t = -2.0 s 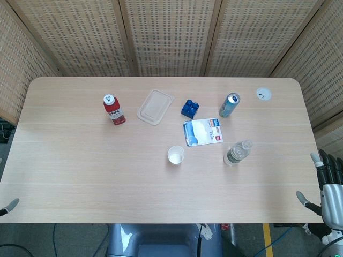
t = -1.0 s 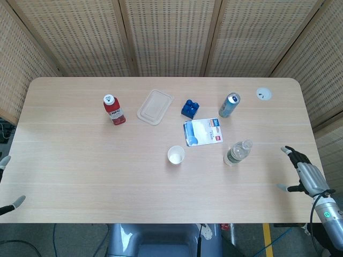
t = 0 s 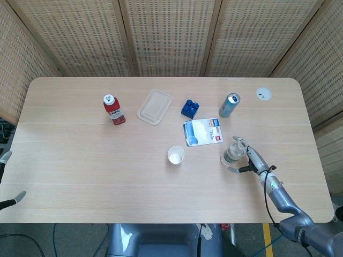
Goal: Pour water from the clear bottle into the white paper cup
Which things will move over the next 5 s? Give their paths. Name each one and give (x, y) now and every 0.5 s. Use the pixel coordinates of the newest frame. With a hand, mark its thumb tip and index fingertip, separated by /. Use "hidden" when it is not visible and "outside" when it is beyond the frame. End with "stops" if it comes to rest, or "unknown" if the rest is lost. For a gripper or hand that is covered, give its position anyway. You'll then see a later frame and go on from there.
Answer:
clear plastic water bottle: (234, 153) (234, 153) (231, 149) (225, 144) (212, 142) (206, 143) (205, 145) (206, 145) (203, 144) (210, 142) (214, 141)
right robot hand: (228, 168)/(233, 137) (224, 160)/(233, 133) (219, 154)/(223, 142) (214, 150)/(217, 137) (207, 148)/(208, 132) (204, 150)/(203, 133) (204, 152)/(203, 134) (204, 153)/(202, 133) (201, 152)/(199, 133) (207, 150)/(207, 131) (211, 149)/(210, 129)

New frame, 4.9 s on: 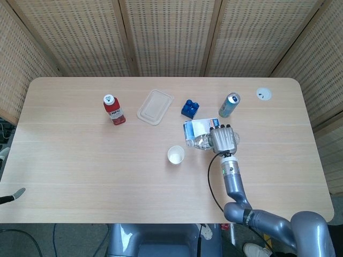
clear plastic water bottle: (214, 141) (213, 141) (214, 140) (214, 139) (215, 139) (211, 139) (211, 139) (211, 142) (211, 146) (210, 148) (208, 151)
right robot hand: (211, 149)/(210, 130) (210, 149)/(208, 129) (210, 148)/(210, 127) (210, 148)/(208, 127) (210, 147)/(209, 126) (208, 147)/(208, 127) (205, 146)/(208, 129) (201, 149)/(207, 135) (199, 149)/(206, 137) (201, 152)/(205, 140) (198, 158)/(200, 141)

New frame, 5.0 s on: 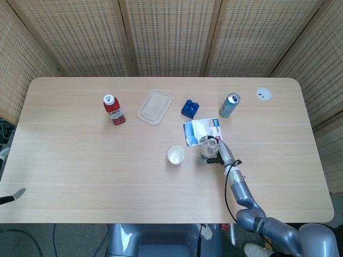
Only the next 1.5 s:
right robot hand: (198, 158)/(200, 141) (199, 158)/(207, 126) (223, 166)/(224, 132) (264, 172)/(266, 137)

